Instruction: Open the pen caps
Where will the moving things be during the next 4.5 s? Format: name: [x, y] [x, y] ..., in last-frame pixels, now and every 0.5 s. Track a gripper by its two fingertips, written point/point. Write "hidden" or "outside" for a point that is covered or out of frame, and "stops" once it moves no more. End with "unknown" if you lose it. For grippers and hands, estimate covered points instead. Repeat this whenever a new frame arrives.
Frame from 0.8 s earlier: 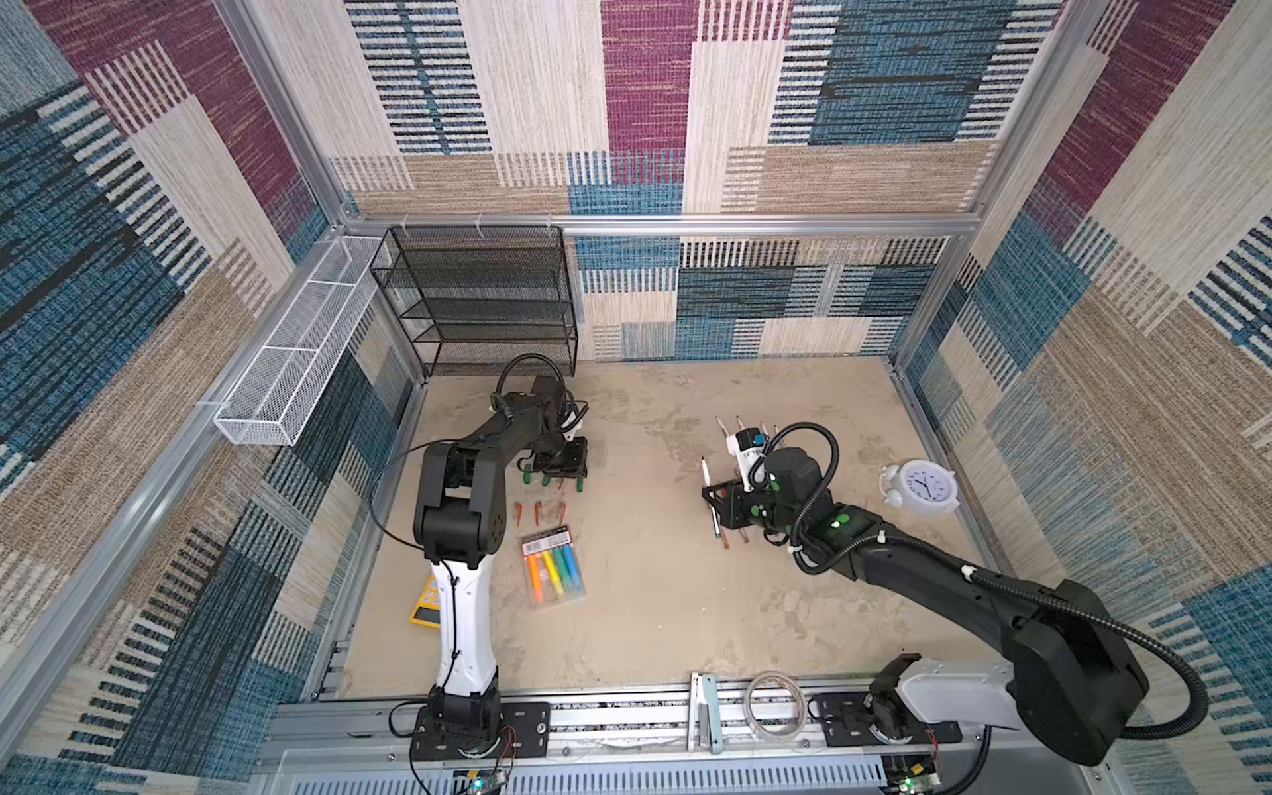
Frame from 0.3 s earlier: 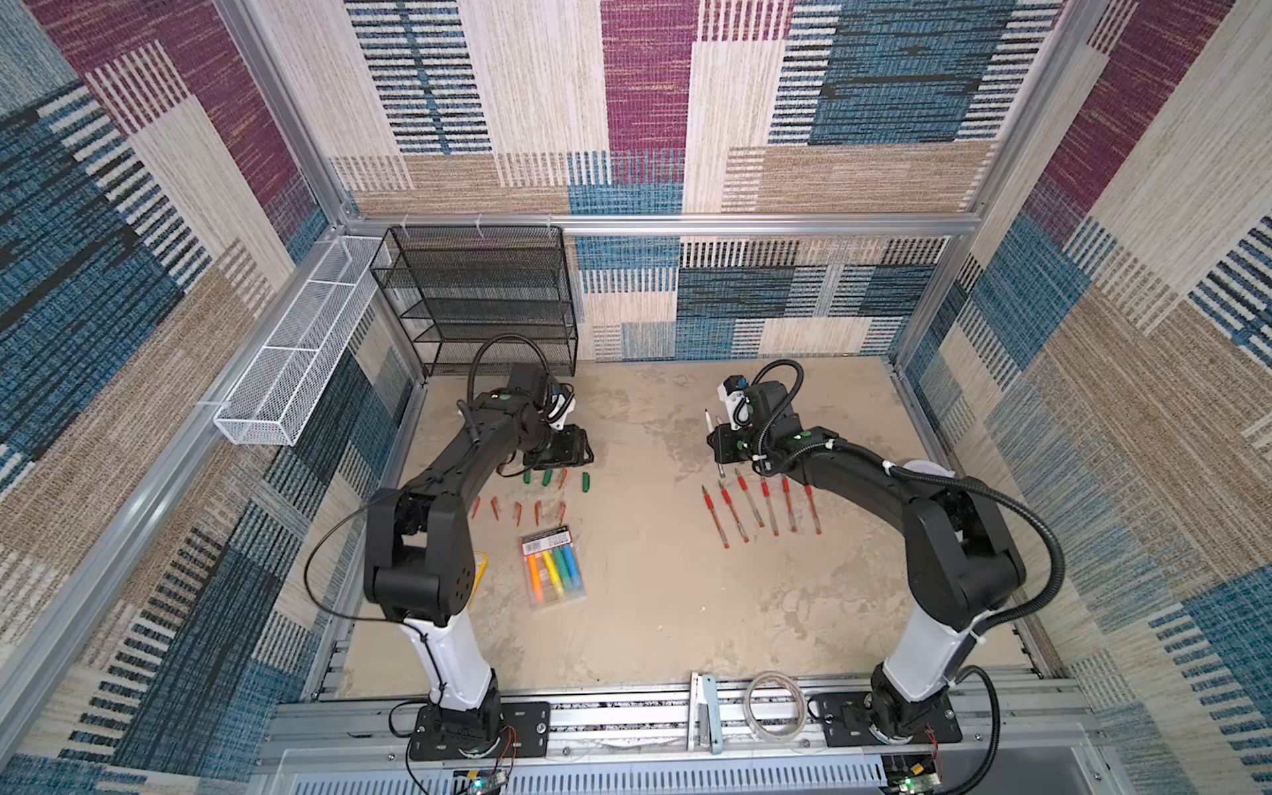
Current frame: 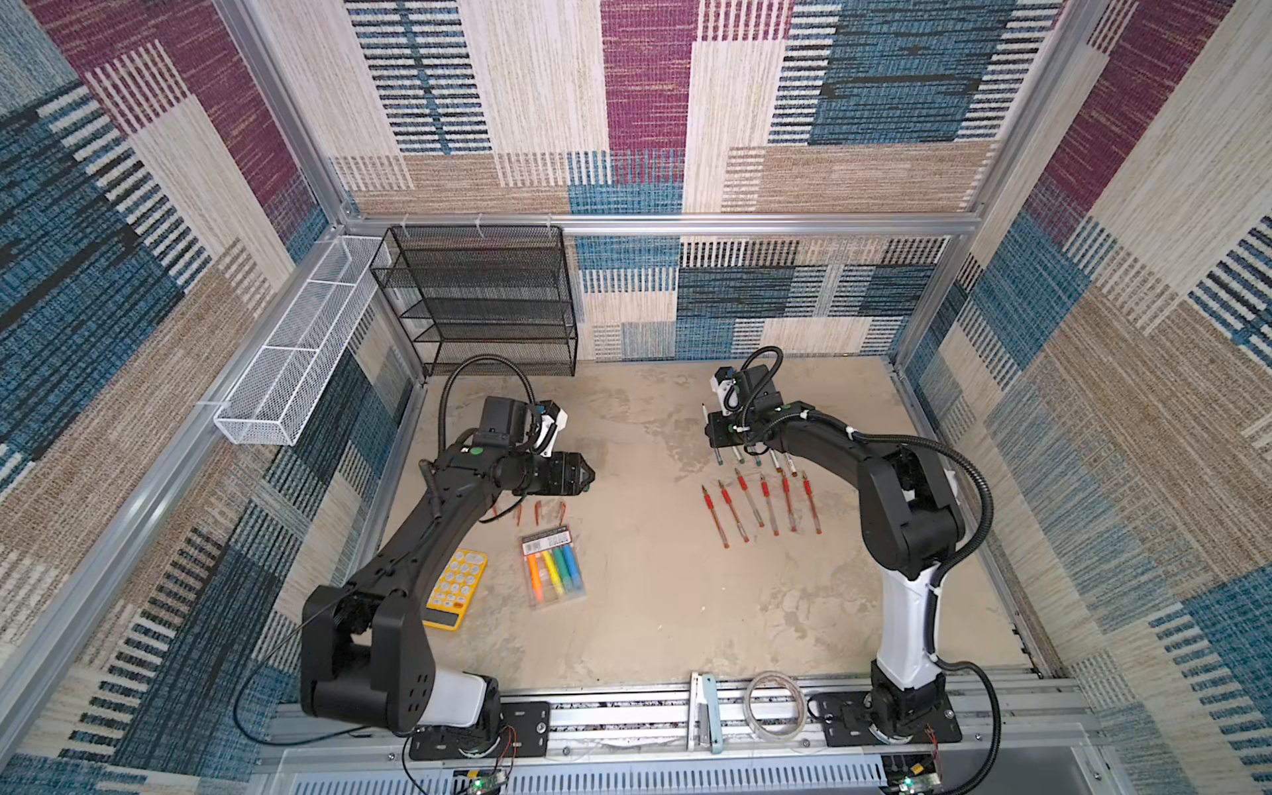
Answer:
robot's left gripper: [562, 477]/[593, 476] [535, 477]/[579, 484] [501, 467]/[549, 471] [491, 475]/[541, 480] [497, 477]/[544, 483] [504, 488]/[550, 495] [490, 473]/[538, 475] stops
robot's right gripper: [707, 430]/[711, 430] [703, 437]/[706, 437] [705, 434]/[714, 433] [713, 396]/[731, 394] [757, 428]/[805, 422] [800, 471]/[850, 465] [813, 472]/[864, 467] [815, 463]/[864, 460] [821, 481]/[871, 479] [818, 461]/[868, 459]

